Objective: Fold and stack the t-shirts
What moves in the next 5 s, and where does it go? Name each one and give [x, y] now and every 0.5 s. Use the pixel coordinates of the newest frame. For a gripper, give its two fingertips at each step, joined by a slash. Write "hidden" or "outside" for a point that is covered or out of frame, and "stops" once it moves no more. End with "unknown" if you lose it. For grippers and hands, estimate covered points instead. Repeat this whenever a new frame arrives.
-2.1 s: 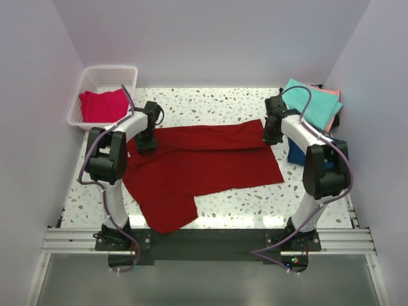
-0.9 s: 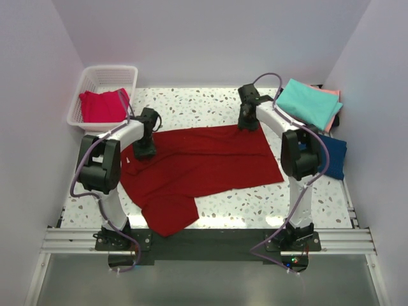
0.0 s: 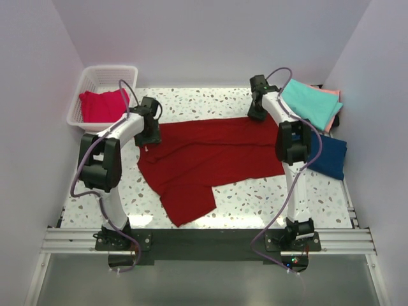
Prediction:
robot's left gripper: [144, 146]/[155, 145] [155, 130]/[167, 128] [157, 118]/[169, 116] [155, 112]/[170, 110] [164, 104]/[179, 102] [170, 117]/[181, 116] [175, 122]/[183, 121] [178, 124]/[181, 124] [180, 125]/[180, 125] [178, 139]/[178, 139] [169, 149]/[176, 150]
robot's right gripper: [254, 119]/[260, 121] [253, 114]/[259, 116] [233, 97]/[239, 98] [228, 107]/[234, 108] [228, 113]/[234, 114] [230, 116]/[236, 117] [231, 118]/[237, 119] [232, 118]/[237, 119] [232, 123]/[238, 123] [232, 124]/[237, 124] [229, 123]/[234, 123]

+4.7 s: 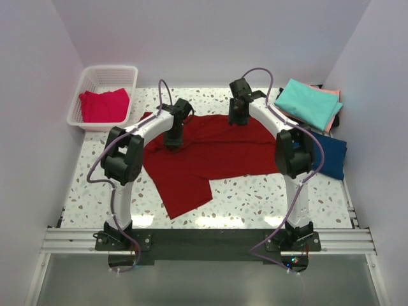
dark red t-shirt: [207, 153] [207, 153] [207, 153] [207, 153] [207, 153] [207, 153] [207, 152] [205, 148] [203, 143] stops
robot's left gripper: [171, 150]/[174, 150] [164, 142]/[174, 142] [160, 129]/[167, 128] [160, 129]/[167, 127] [160, 129]/[167, 127] [160, 128]/[167, 125] [161, 127]/[168, 125] [160, 120]/[168, 118] [160, 115]/[169, 113] [156, 118]/[166, 116] [155, 141]/[166, 139]
robot's right gripper: [232, 124]/[237, 125] [223, 126]/[228, 127] [196, 136]/[201, 135] [182, 139]/[187, 138] [173, 145]/[177, 143] [176, 153]/[181, 151] [189, 159]/[193, 157] [192, 152]/[197, 150] [254, 123]/[259, 124] [257, 129]/[263, 130] [259, 128]/[264, 129]

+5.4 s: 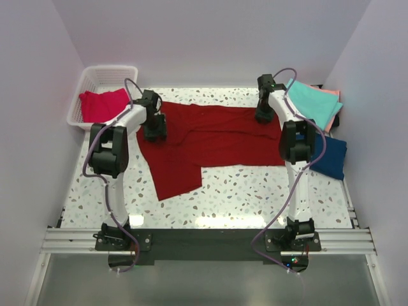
robot's left gripper: [156, 141]/[166, 139] [158, 132]/[168, 131] [147, 118]/[162, 115] [142, 159]/[157, 156] [152, 181]/[166, 178] [153, 192]/[164, 188] [153, 193]/[163, 190] [154, 186]/[164, 182] [160, 186]/[162, 185] [155, 179]/[155, 179] [142, 175]/[142, 175]
robot's right gripper: [260, 122]/[265, 123] [261, 119]/[266, 121] [267, 101]/[276, 104] [268, 132]/[276, 134] [267, 142]/[275, 144] [266, 143]/[274, 144] [266, 141]/[274, 143] [266, 141]/[274, 143] [266, 141]/[273, 142] [267, 143]/[275, 144] [272, 165]/[281, 167]

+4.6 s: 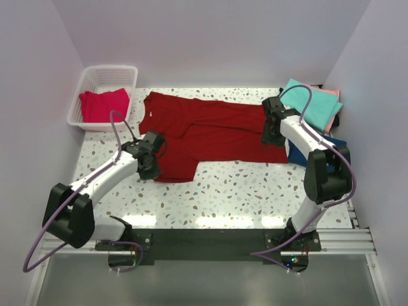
robot's left gripper: [153, 178]/[153, 178] [141, 175]/[141, 175] [138, 175]/[138, 175] [136, 174]/[136, 174] [135, 174]/[135, 174] [133, 165]/[133, 165] [145, 134]/[145, 134] [145, 119]/[145, 119] [147, 116]/[147, 116] [150, 115]/[150, 115] [147, 120]/[155, 117]
robot's right gripper: [268, 145]/[276, 147] [272, 166]/[281, 168] [272, 166]/[280, 168] [275, 164]/[275, 164] [279, 167]/[279, 167] [280, 168]/[280, 168] [276, 150]/[276, 150] [275, 145]/[275, 145] [275, 137]/[276, 137] [272, 122]/[278, 125] [263, 124]/[269, 126]

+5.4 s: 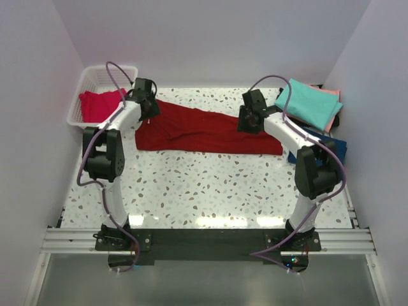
robot's left gripper: [148, 117]/[157, 114] [161, 122]/[171, 119] [166, 129]/[175, 126] [170, 135]/[175, 133] [173, 135]/[173, 135] [176, 119]/[176, 119] [184, 119]/[184, 119] [192, 114]/[192, 114] [188, 112]/[193, 112] [178, 103]/[183, 103] [166, 116]/[170, 116]
robot's right gripper: [240, 130]/[247, 131] [233, 136]/[240, 136] [234, 136]/[241, 136] [235, 137]/[242, 137] [236, 135]/[243, 135] [236, 135]/[243, 136] [236, 135]/[243, 136] [236, 136]/[242, 136] [235, 137]/[241, 138] stops

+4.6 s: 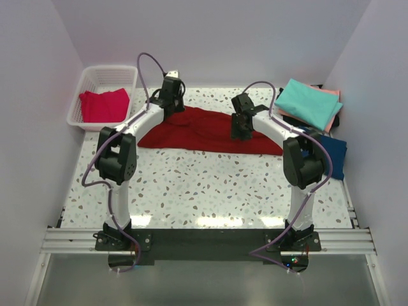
dark red t-shirt: [202, 129] [202, 129] [202, 129] [202, 129] [202, 129] [202, 130] [201, 131] [200, 132] [198, 134] stops
robot's left gripper: [176, 107]/[181, 106] [166, 118]/[171, 118] [169, 122]/[173, 122] [174, 115]/[178, 114] [170, 110]/[174, 109] [167, 107]/[172, 107] [153, 144]/[158, 143] [145, 148]/[150, 146] [144, 148]/[149, 146] [141, 149]/[152, 146] [140, 146]/[151, 143]
robot's right gripper: [234, 139]/[240, 140] [233, 139]/[239, 140] [233, 137]/[239, 137] [234, 136]/[240, 137] [240, 135]/[246, 135] [255, 132]/[263, 133] [254, 136]/[261, 137] [261, 139]/[268, 140] [270, 132]/[280, 134] [261, 144]/[272, 146] [258, 154]/[267, 156]

